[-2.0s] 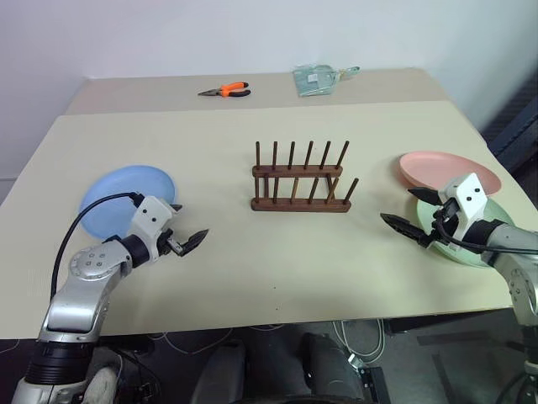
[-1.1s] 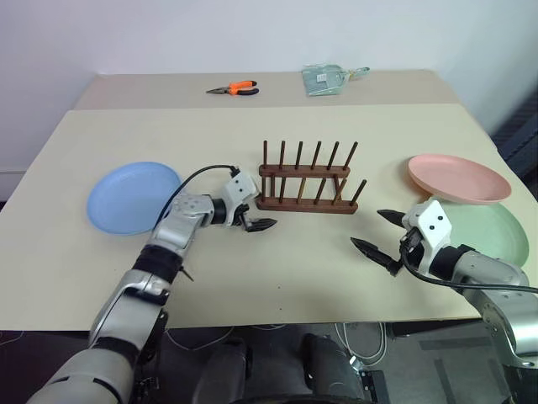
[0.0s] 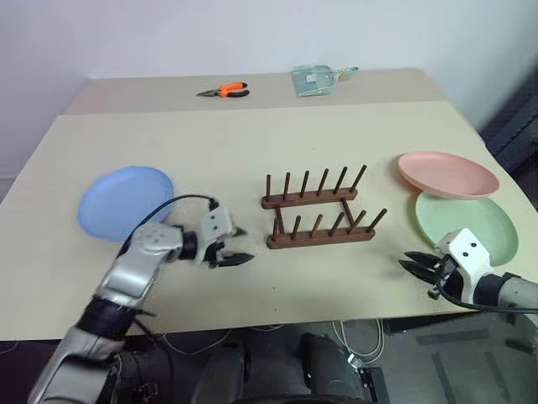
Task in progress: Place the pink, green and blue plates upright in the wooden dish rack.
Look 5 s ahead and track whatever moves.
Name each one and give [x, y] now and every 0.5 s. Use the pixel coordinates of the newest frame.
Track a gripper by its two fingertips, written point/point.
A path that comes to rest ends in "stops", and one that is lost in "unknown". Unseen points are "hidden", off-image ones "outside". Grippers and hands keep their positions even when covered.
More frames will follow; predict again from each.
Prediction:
wooden dish rack: [318, 214] [320, 195] [321, 183] [320, 181] [317, 181] [322, 181] [324, 182] [317, 181] [320, 181] stops
pink plate: [448, 174] [452, 177] [454, 177] [455, 176] [450, 128] [401, 111] [382, 149] [370, 149] [375, 150] stops
green plate: [467, 228] [470, 230] [471, 231] [472, 231] [469, 226] [477, 229] [479, 231] [471, 215] [493, 162] [388, 50] [331, 123]
blue plate: [126, 203] [130, 201] [132, 200] [132, 200] [128, 201] [133, 199] stops
left gripper: [247, 233]/[255, 257] [274, 221]/[281, 233] [284, 217]/[290, 226] [290, 227]/[296, 238] [282, 228]/[289, 239] [282, 226]/[288, 237] [282, 228]/[289, 239] [290, 233]/[295, 244] [287, 233]/[293, 244] stops
right gripper: [403, 252]/[398, 260] [372, 224]/[368, 229] [392, 200]/[389, 206] [465, 181]/[462, 190] [445, 151]/[436, 156] [406, 120]/[398, 123] [455, 113]/[433, 116] [455, 218]/[424, 233] [461, 172]/[453, 178] [403, 30]/[394, 33] [338, 102]/[330, 104]

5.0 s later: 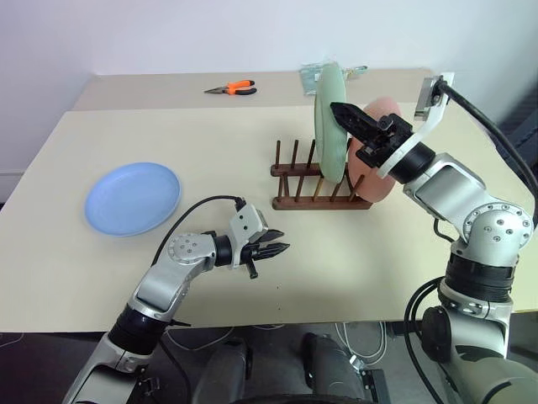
green plate: [331, 123] [340, 145] [348, 153] [356, 154] [345, 151] [347, 152] [349, 152] [344, 151] [346, 151] stops
blue plate: [132, 199] [129, 200] [129, 199] [144, 190] [227, 115] [249, 111] [270, 64] [293, 121] [288, 153] [288, 150] [293, 150]
left gripper: [285, 234]/[291, 245] [212, 201]/[236, 208] [107, 170]/[141, 170] [111, 205]/[114, 210] [178, 104]/[180, 112] [189, 117]/[195, 125] [160, 161]/[188, 171] [227, 199]/[247, 215] [235, 202]/[255, 219] [268, 206]/[284, 229] [271, 207]/[287, 230]
right gripper: [338, 102]/[330, 104] [352, 72]/[330, 94] [352, 58]/[314, 109] [303, 116]/[278, 165] [258, 154]/[255, 197] [251, 153]/[252, 160] [275, 84]/[263, 87] [294, 104]/[286, 106] [335, 61]/[301, 75] [382, 178]/[380, 183] [369, 176]/[367, 181]

